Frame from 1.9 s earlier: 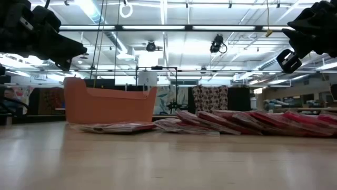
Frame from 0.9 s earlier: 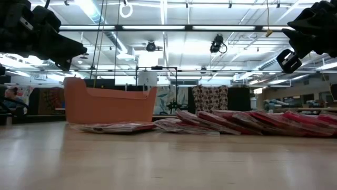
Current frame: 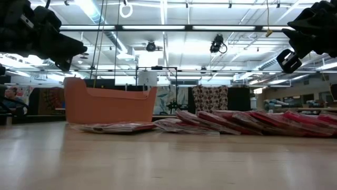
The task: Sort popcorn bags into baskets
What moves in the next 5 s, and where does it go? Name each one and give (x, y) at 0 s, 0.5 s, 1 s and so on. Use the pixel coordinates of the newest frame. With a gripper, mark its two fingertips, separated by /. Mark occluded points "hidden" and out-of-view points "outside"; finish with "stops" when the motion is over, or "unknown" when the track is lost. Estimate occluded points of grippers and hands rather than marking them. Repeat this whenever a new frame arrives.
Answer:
robot's left gripper: (86, 50)/(84, 46) (83, 26)/(80, 21) (77, 52)/(73, 47) (82, 40)/(76, 35) (93, 74)/(82, 70) (88, 92)/(71, 95) (75, 93)/(57, 100) (74, 90)/(59, 100) (97, 106)/(80, 115) (105, 121)/(91, 130) (98, 133)/(91, 138)

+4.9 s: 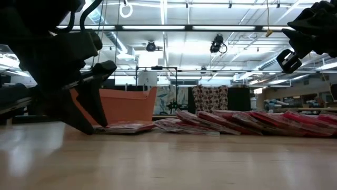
red popcorn bag: (114, 127) (114, 119) (114, 94) (121, 65) (136, 62) (129, 77) (117, 94) (102, 98) hidden hidden hidden
robot's left gripper: (102, 131)/(91, 138) (89, 122)/(89, 123) (108, 67)/(107, 67) (121, 37)/(121, 37) (134, 31)/(134, 31) (132, 57)/(132, 57) (119, 72)/(119, 72) (94, 84)/(93, 84) (92, 85)/(87, 86) (113, 77)/(108, 79) (127, 79)/(123, 79)

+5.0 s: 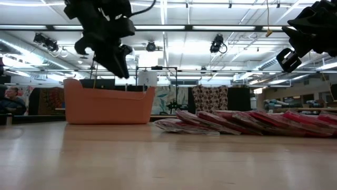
red popcorn bag: (207, 122) (207, 122) (207, 122) (206, 122) (205, 122) (207, 122) (204, 115) (174, 81) (149, 60) (132, 73) (111, 97)
red popcorn bag: (185, 127) (185, 127) (185, 127) (184, 127) (183, 127) (181, 127) stops
red popcorn bag: (229, 123) (229, 123) (229, 123) (229, 123) (229, 123) (229, 122) (229, 120) (225, 123) (222, 126) stops
robot's left gripper: (127, 79)/(123, 79) (137, 98)/(130, 101) (176, 91)/(169, 97) (181, 114)/(173, 121) (184, 107)/(176, 115) (191, 116)/(183, 124) (188, 115)/(187, 116) (155, 71)/(155, 71) (139, 54)/(139, 54) (120, 67)/(120, 68) (111, 92)/(111, 92)
robot's right gripper: (287, 25)/(282, 30) (287, 24)/(282, 29) (287, 24)/(282, 29) (287, 22)/(282, 27) (287, 20)/(282, 25) (287, 20)/(282, 25) (287, 20)/(282, 25) (287, 20)/(282, 25) (287, 19)/(282, 25) (287, 15)/(282, 21) (287, 15)/(282, 20)

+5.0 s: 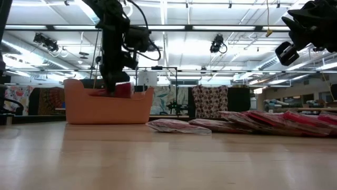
red popcorn bag: (179, 127) (179, 127) (179, 127) (179, 127) (179, 127) (181, 126) (184, 111) (154, 67) (125, 66) (108, 97) hidden
red popcorn bag: (222, 126) (222, 126) (222, 126) (222, 126) (222, 126) (222, 126) (219, 125) (207, 126) (204, 126) stops
robot's left gripper: (111, 92)/(111, 92) (124, 86)/(126, 89) (150, 90)/(145, 94) (165, 96)/(154, 105) (165, 117)/(151, 126) (168, 122)/(156, 129) (160, 110)/(158, 111) (147, 54)/(146, 54) (117, 65)/(117, 65) (103, 94)/(104, 95) (107, 97)/(109, 100)

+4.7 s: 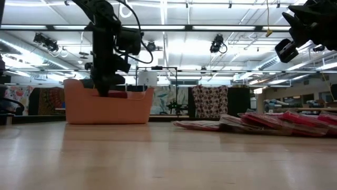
red popcorn bag: (254, 126) (254, 126) (254, 126) (254, 126) (254, 126) (254, 126) (253, 121) (250, 115) (224, 96) (164, 68) (122, 81)
robot's left gripper: (103, 98)/(104, 99) (123, 94)/(124, 96) (150, 95)/(148, 99) (178, 107)/(175, 112) (217, 101)/(212, 108) (224, 111)/(218, 119) (238, 109)/(232, 118) (238, 116)/(237, 117) (211, 87)/(211, 87) (160, 52)/(160, 52) (122, 72)/(122, 72)

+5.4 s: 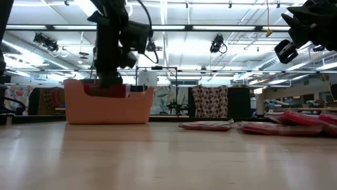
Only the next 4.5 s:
robot's left gripper: (105, 87)/(105, 87) (106, 90)/(107, 92) (131, 90)/(132, 94) (165, 85)/(164, 87) (209, 91)/(210, 92) (261, 84)/(263, 87) (255, 91)/(253, 99) (238, 64)/(238, 65) (193, 61)/(193, 62) (155, 43)/(154, 43)
robot's right gripper: (286, 12)/(281, 17) (286, 12)/(281, 17) (286, 12)/(281, 17) (286, 12)/(281, 17) (286, 11)/(281, 17) (286, 11)/(281, 16) (286, 10)/(281, 15) (286, 9)/(281, 14) (261, 27)/(259, 32) (256, 59)/(255, 63)

